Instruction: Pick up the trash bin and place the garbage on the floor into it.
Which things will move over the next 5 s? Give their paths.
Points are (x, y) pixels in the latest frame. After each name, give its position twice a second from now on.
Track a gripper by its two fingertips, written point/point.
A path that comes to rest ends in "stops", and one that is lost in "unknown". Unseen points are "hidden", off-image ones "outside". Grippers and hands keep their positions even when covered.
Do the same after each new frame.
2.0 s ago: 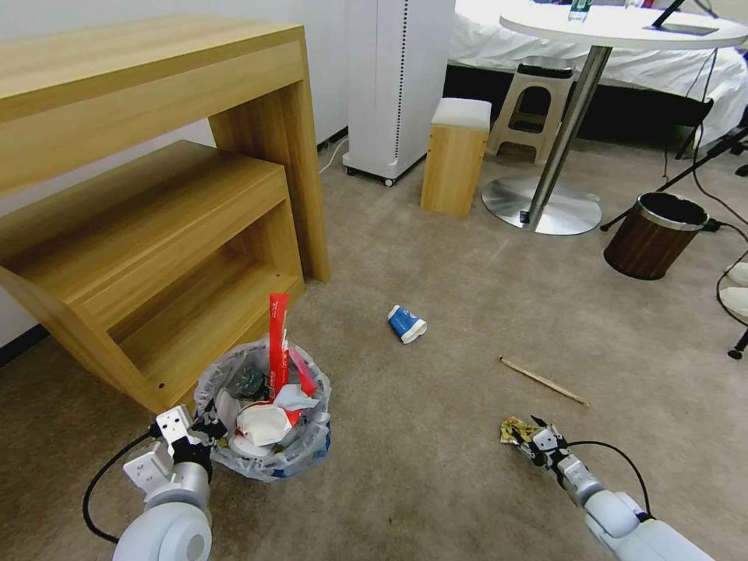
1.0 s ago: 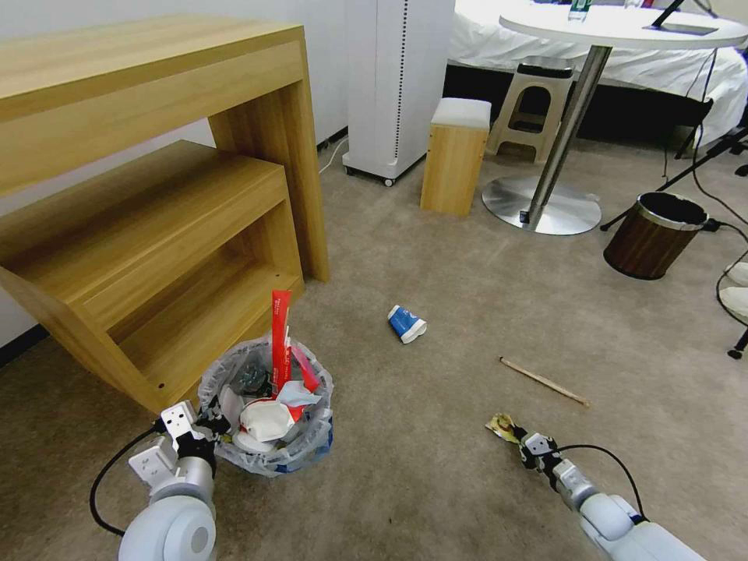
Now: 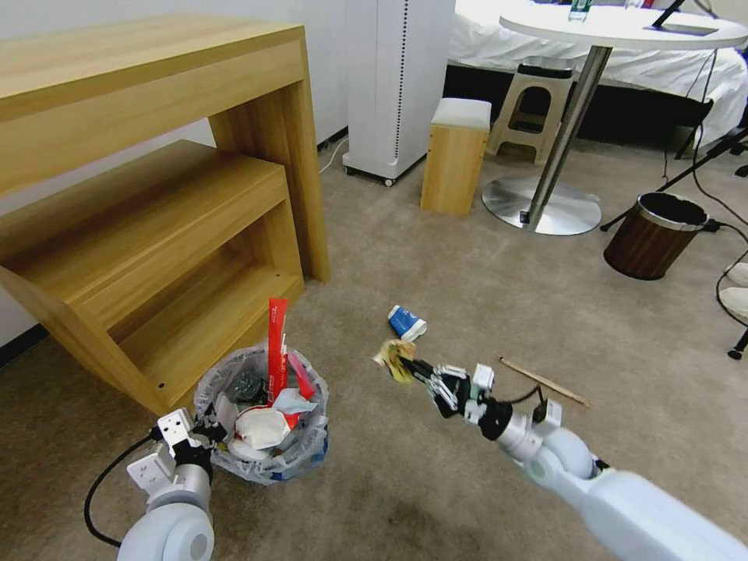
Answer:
yellow snack wrapper: (396, 360) (337, 334) (297, 355) (296, 365) (290, 374) (290, 379) (286, 379) (284, 381) (286, 379) stops
wooden stick: (543, 381) (543, 381) (543, 381) (543, 381) (543, 381) (543, 381) (543, 381) (543, 381) (543, 381) (538, 379) (525, 374)
robot's right gripper: (408, 364)/(408, 364) (344, 334)/(344, 334) (303, 354)/(302, 354) (303, 361)/(301, 363) (306, 355)/(288, 376) (307, 340)/(274, 373) (304, 318)/(266, 349) (385, 289)/(343, 305) (488, 307)/(444, 317) (547, 317)/(499, 324) (573, 320)/(522, 327)

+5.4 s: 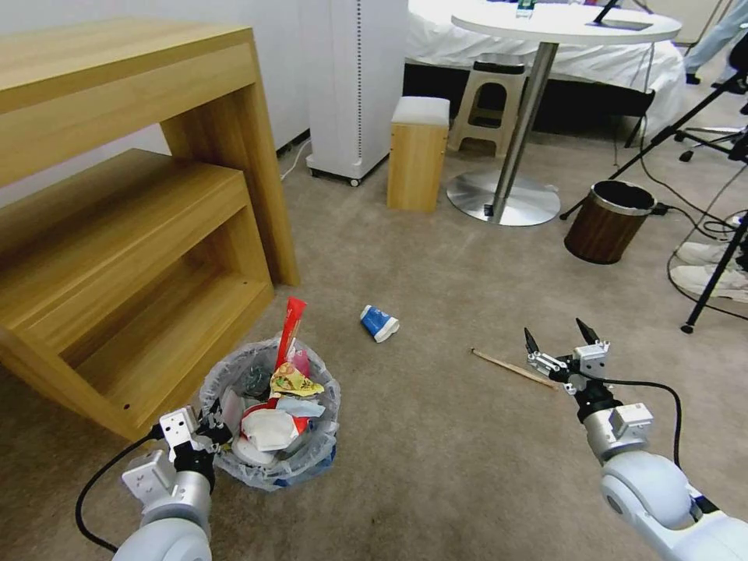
trash bin with plastic liner: (270, 415) (271, 413) (269, 411) (269, 411) (263, 411) (239, 413) (219, 414) (214, 414) (220, 411) stops
yellow snack wrapper: (294, 381) (296, 380) (294, 378) (294, 377) (287, 377) (265, 378) (249, 379) (244, 379) (249, 377) (251, 376) (255, 377)
wooden stick: (514, 369) (492, 361) (465, 354) (438, 347) (436, 346) (436, 346) (436, 346) (436, 346) (438, 359) (441, 379) (444, 398)
robot's left gripper: (217, 401)/(217, 401) (217, 398)/(217, 397) (215, 397)/(216, 397) (215, 396)/(216, 396) (213, 396)/(213, 395) (181, 404)/(182, 404) (148, 407)/(149, 407) (156, 406)/(156, 406) (162, 403)/(162, 403) (164, 402)/(164, 402) (168, 404)/(168, 404)
robot's right gripper: (578, 322)/(526, 331) (591, 317)/(538, 327) (591, 311)/(539, 318) (587, 312)/(535, 320) (587, 313)/(532, 322) (580, 311)/(526, 320) (568, 313)/(517, 323) stops

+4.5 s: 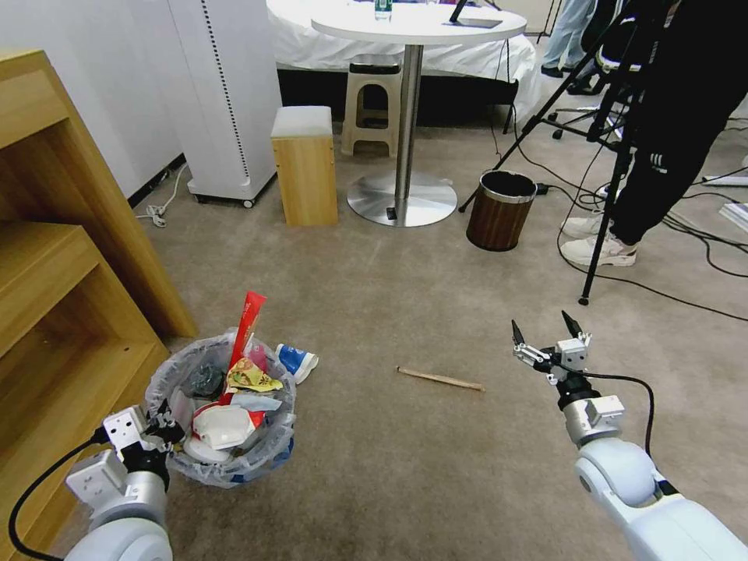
trash bin with plastic liner: (222, 411) (225, 412) (226, 413) (230, 412) (234, 410) (235, 408) (237, 406) stops
yellow snack wrapper: (251, 376) (255, 377) (257, 377) (260, 377) (263, 376) (264, 375) (266, 374) stops
wooden stick: (441, 379) (444, 398) (448, 421) stops
robot's left gripper: (164, 402)/(164, 402) (168, 404)/(168, 404) (168, 405)/(169, 404) (169, 407)/(170, 407) (179, 406)/(180, 406) (176, 400)/(177, 400) (181, 398)/(182, 398) (182, 397)/(182, 397) stops
robot's right gripper: (563, 313)/(513, 323) (564, 317)/(514, 327) (557, 317)/(508, 328) (520, 314)/(477, 329) (523, 357)/(486, 373) (514, 419)/(489, 447) (555, 435)/(526, 463) (555, 439)/(528, 470) (556, 433)/(527, 459) (551, 430)/(521, 456) (544, 430)/(515, 455)

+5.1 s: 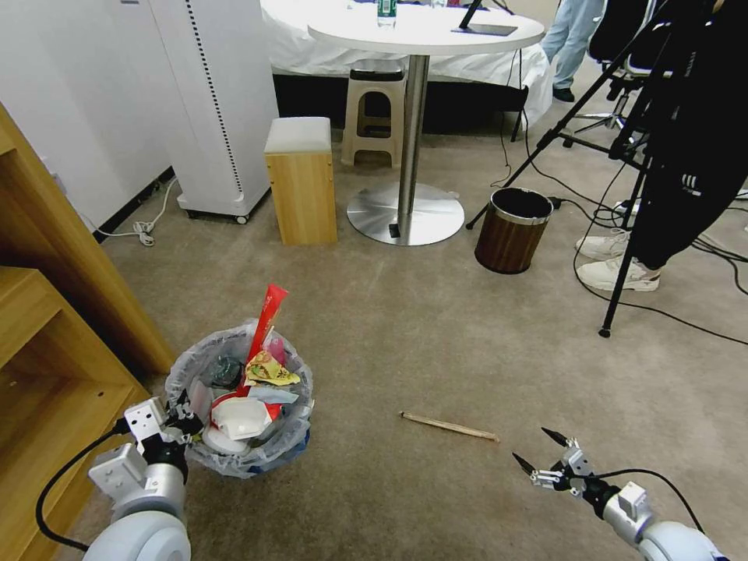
wooden stick: (449, 425) (449, 425) (449, 425) (449, 425) (449, 425) (449, 425) (451, 419) (457, 403) (454, 375) (426, 336) (376, 304)
robot's right gripper: (544, 430)/(515, 455) (544, 428)/(516, 452) (525, 427)/(499, 449) (521, 425)/(498, 444) (509, 424)/(488, 441) (498, 426)/(484, 438) (493, 429)/(484, 438) (487, 432)/(487, 433) (484, 412)/(484, 412) (463, 380)/(463, 380) (399, 347)/(398, 347)

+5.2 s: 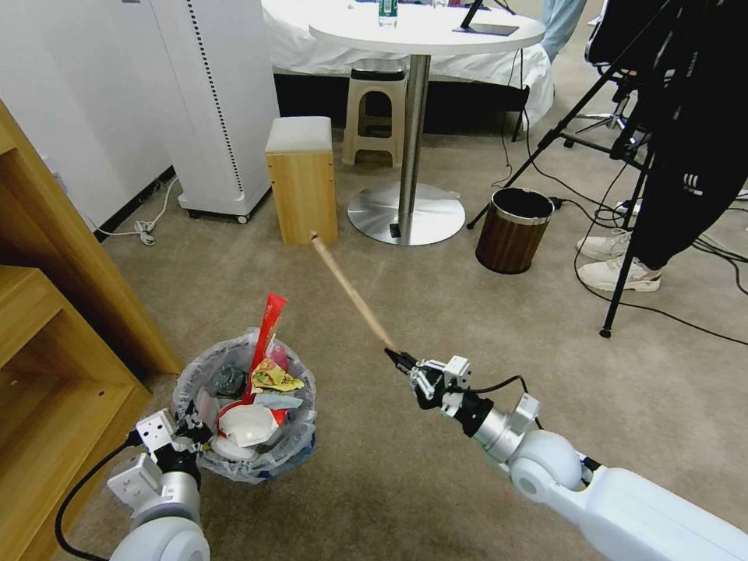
wooden stick: (354, 293) (313, 297) (289, 313) (292, 298) (299, 280) (291, 290) (280, 332) (281, 322) (279, 307) (268, 307) (271, 314)
robot's right gripper: (384, 353)/(384, 353) (350, 357)/(350, 357) (327, 374)/(327, 374) (329, 359)/(328, 359) (337, 334)/(337, 334) (323, 355)/(323, 355) (312, 392)/(311, 392) (304, 384)/(304, 384) (294, 360)/(294, 360) (282, 366)/(282, 366) (285, 366)/(285, 366)

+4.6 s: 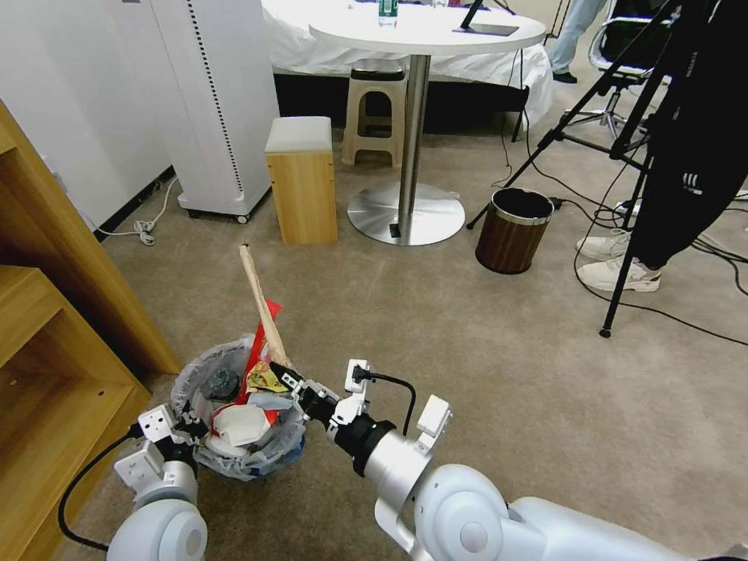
trash bin with plastic liner: (240, 409) (241, 409) (250, 405) (254, 404) (255, 403) (254, 403) (248, 400) stops
yellow snack wrapper: (268, 377) (270, 379) (278, 376) (282, 375) (284, 374) (283, 373) (278, 369) (279, 367) stops
wooden stick: (265, 307) (278, 308) (306, 282) (298, 281) (264, 305) (228, 324) (200, 352) (204, 360) (208, 369) (216, 380) (217, 388)
robot's left gripper: (187, 402)/(188, 402) (188, 403)/(188, 403) (195, 401)/(196, 401) (201, 398)/(201, 398) (203, 397)/(204, 396) (202, 395)/(203, 395) (194, 393)/(194, 393) (192, 391)/(193, 390) (192, 388)/(192, 388) (192, 388)/(192, 387) (191, 395)/(191, 395)
robot's right gripper: (277, 367)/(277, 367) (296, 357)/(296, 357) (335, 342)/(335, 342) (334, 326)/(334, 326) (304, 352)/(304, 352) (278, 366)/(278, 366) (261, 390)/(261, 390) (264, 401)/(264, 401) (270, 407)/(270, 407) (274, 400)/(257, 426) (272, 378)/(236, 424)

